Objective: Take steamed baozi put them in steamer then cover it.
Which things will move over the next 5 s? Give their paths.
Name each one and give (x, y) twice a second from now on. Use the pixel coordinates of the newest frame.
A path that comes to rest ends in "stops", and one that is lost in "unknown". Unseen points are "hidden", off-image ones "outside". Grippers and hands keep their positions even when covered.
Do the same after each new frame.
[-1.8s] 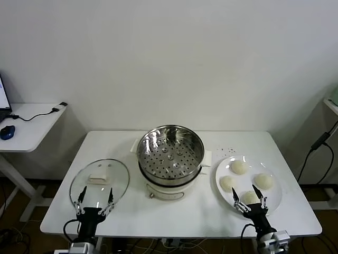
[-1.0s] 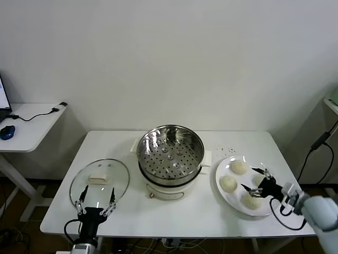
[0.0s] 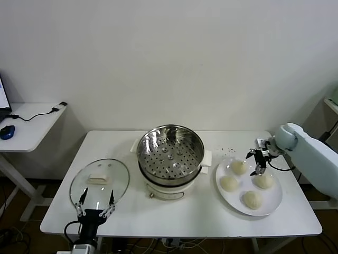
white baozi: (239, 167) (238, 167) (238, 167) (238, 159) (215, 142) (187, 122) (174, 134) (171, 143) stops
robot's left gripper: (98, 194) (97, 196) (96, 197) (96, 198) (97, 199) (96, 200) (97, 200) (98, 200) (99, 200) (101, 200) (99, 203)
robot's right gripper: (248, 165) (242, 165) (241, 166) (240, 153) (218, 118) (181, 117) (173, 136) (172, 143) (174, 133) (202, 120) (234, 151)

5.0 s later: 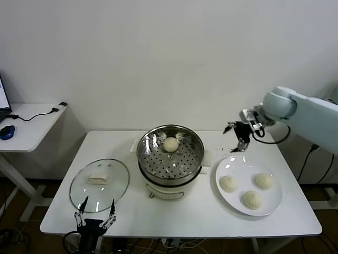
white baozi: (228, 184) (228, 184) (228, 184) (228, 183) (228, 177) (229, 145) (207, 142) (179, 149) (156, 156) (154, 160) (155, 160)
robot's right gripper: (234, 151) (241, 176) (234, 180) (231, 182) (232, 174) (232, 136) (191, 123) (164, 143) (157, 156) (158, 155) (188, 140)

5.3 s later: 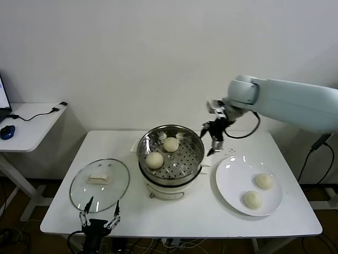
white baozi: (252, 199) (252, 199) (252, 199) (252, 199) (251, 196) (243, 173) (217, 143) (187, 148) (176, 167) (173, 170) (173, 170)
robot's left gripper: (104, 203) (102, 205) (103, 207) (103, 209) (103, 209) (104, 209) (106, 209) (103, 209) (103, 210) (104, 209) (106, 207)
robot's right gripper: (214, 148) (248, 179) (260, 195) (254, 196) (252, 196) (246, 168) (213, 132) (182, 151) (175, 168) (175, 167) (186, 145)

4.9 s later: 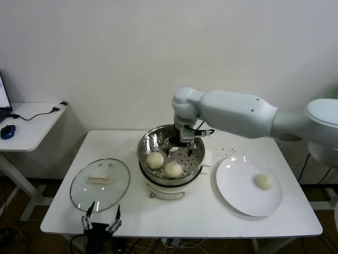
white baozi: (264, 181) (264, 181) (264, 181) (264, 181) (264, 181) (263, 181) (250, 161) (228, 133) (194, 130) (189, 149) (189, 151)
robot's left gripper: (105, 208) (105, 207) (104, 209) (103, 210) (102, 212) (103, 211) (104, 210) (110, 208) stops
robot's right gripper: (181, 150) (216, 134) (254, 159) (269, 176) (268, 178) (266, 179) (258, 168) (229, 130) (196, 129) (192, 147) (190, 153)

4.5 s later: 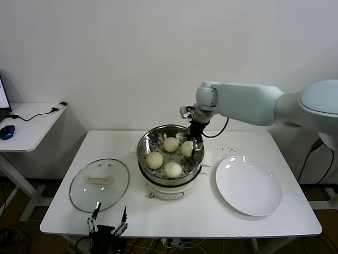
white baozi: (189, 149) (189, 151) (189, 153) stops
robot's left gripper: (111, 209) (112, 210) (113, 210) (114, 204) (108, 194) (100, 189) (98, 186) (97, 182) (95, 174) (97, 169) (95, 170)
robot's right gripper: (192, 147) (190, 153) (191, 148) (189, 129) (195, 116) (213, 124) (237, 144) (247, 166) (248, 173) (248, 176) (246, 177)

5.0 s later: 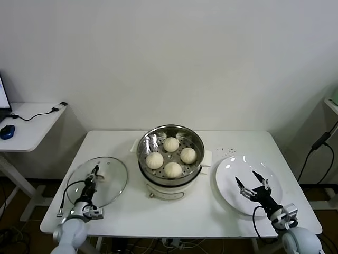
glass lid with white handle: (97, 183) (91, 172) (86, 160) (121, 151) (159, 148) (172, 150) stops
robot's left gripper: (95, 170) (88, 164) (80, 146) (116, 135) (154, 130) (171, 133) (168, 135) (168, 137) (168, 137) (168, 138) (166, 139)
robot's right gripper: (246, 177) (248, 176) (250, 173) (249, 172) (253, 172) (255, 174) stops

